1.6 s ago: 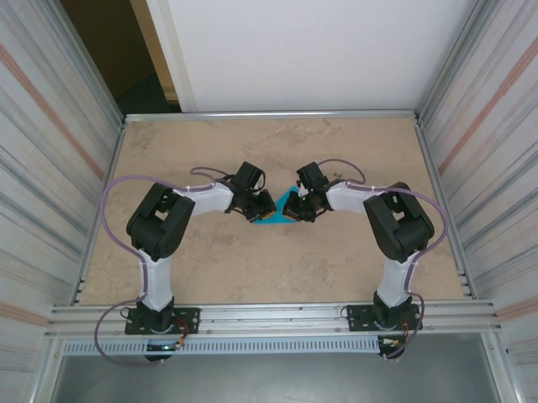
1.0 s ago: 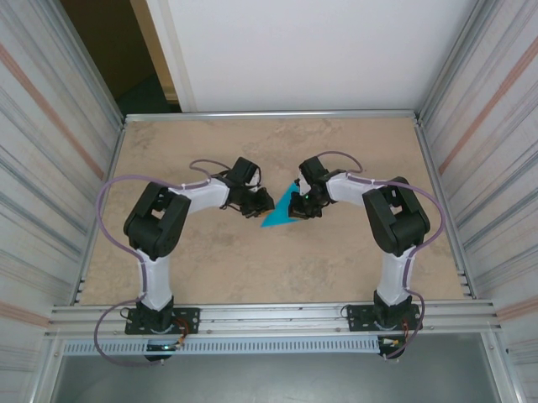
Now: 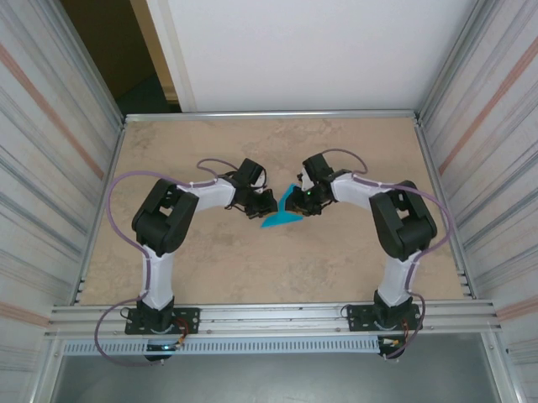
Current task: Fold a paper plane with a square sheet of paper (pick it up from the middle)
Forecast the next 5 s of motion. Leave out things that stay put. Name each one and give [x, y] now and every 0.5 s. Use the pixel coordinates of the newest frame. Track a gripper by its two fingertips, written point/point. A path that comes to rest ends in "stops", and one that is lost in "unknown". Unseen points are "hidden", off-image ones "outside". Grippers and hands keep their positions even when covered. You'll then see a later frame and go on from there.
teal paper: [287, 207] [287, 205] [288, 203] [288, 203] [287, 203] [287, 202] [290, 200] [296, 199] stops
robot's left gripper: [275, 213]/[277, 212] [275, 212]/[276, 212] [275, 212]/[276, 211] [275, 212]/[276, 211] [275, 212]/[276, 211] [275, 212]/[276, 211] [269, 203]/[274, 200] [281, 203]/[294, 208] [292, 209]/[300, 219] [289, 213]/[295, 221] [290, 213]/[294, 219]
robot's right gripper: [287, 209]/[292, 211] [298, 208]/[308, 217] [293, 208]/[300, 216] [294, 208]/[302, 216] [294, 210]/[300, 216] [294, 206]/[296, 209] [298, 204]/[298, 204] [305, 203]/[305, 203] stops

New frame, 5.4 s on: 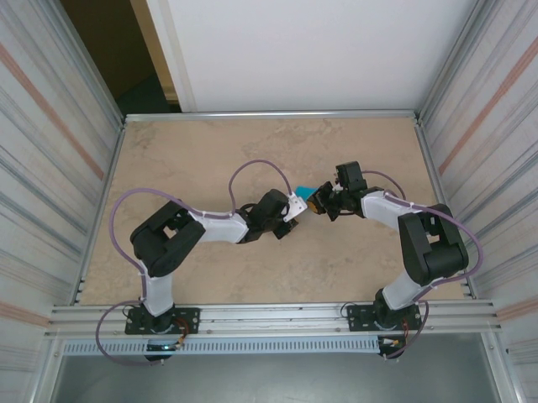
robot's right gripper: [308, 203]/[308, 203] [307, 204]/[308, 205] [309, 195]/[316, 208] [322, 190]/[331, 204] [310, 200]/[320, 215] [301, 200]/[309, 213] [303, 208]/[306, 213] [303, 212]/[304, 213] [302, 212]/[303, 213] [299, 207]/[306, 218] [314, 185]/[325, 203]

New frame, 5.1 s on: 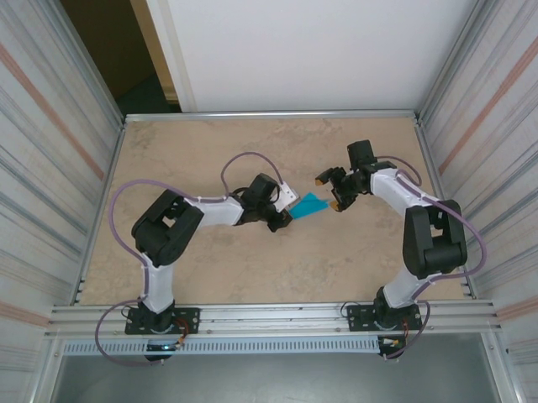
teal paper: [303, 207] [303, 206] [291, 200] [285, 199] stops
robot's left gripper: [290, 218]/[291, 220] [292, 219]/[292, 219] [281, 212]/[282, 212] stops
robot's right gripper: [318, 185]/[329, 202] [324, 187]/[337, 202] [316, 189]/[326, 200] [295, 197]/[296, 198] [282, 197]/[283, 197] [284, 201]/[284, 201] [290, 198]/[292, 199] [284, 201]/[285, 201] stops

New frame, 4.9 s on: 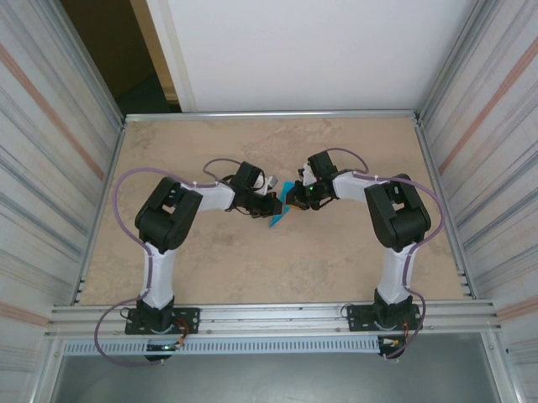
robot's left gripper: [282, 214]/[283, 214] [282, 214]/[283, 214] [282, 214]/[284, 214] [274, 222]/[277, 221] [268, 216]/[275, 214] [279, 215]/[281, 214] [280, 218]/[282, 218] stops

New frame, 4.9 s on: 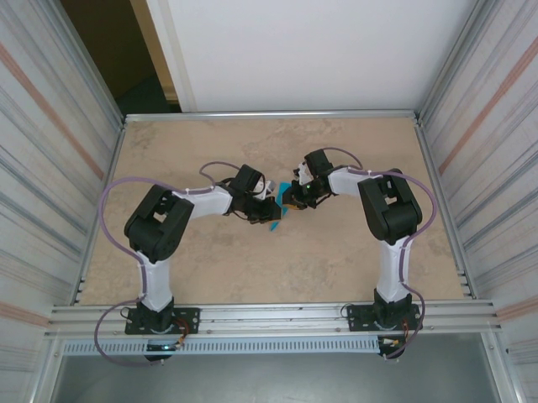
robot's left gripper: [280, 219]/[282, 219] [280, 220]/[282, 220] [280, 223]/[282, 223] [280, 223]/[282, 223] [280, 224]/[282, 223] [280, 222]/[282, 221] [279, 215]/[281, 214] [279, 220]/[281, 220] [278, 218]/[281, 217] [270, 224]/[275, 223] [273, 227]/[276, 227]
robot's right gripper: [282, 204]/[284, 205] [281, 199]/[284, 200] [282, 198]/[285, 199] [289, 194]/[299, 197] [284, 198]/[298, 200] stops

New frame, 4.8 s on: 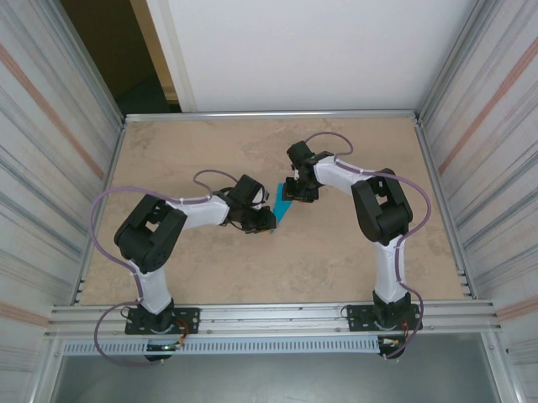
robot's right gripper: [288, 200]/[299, 200] [288, 200]/[299, 200] [288, 200]/[299, 200] [288, 200]/[299, 201] [288, 200]/[299, 201] [289, 200]/[299, 201] [289, 200]/[299, 201] [289, 200]/[299, 201] [289, 200]/[299, 201] [294, 196]/[307, 198] [280, 204]/[280, 204]

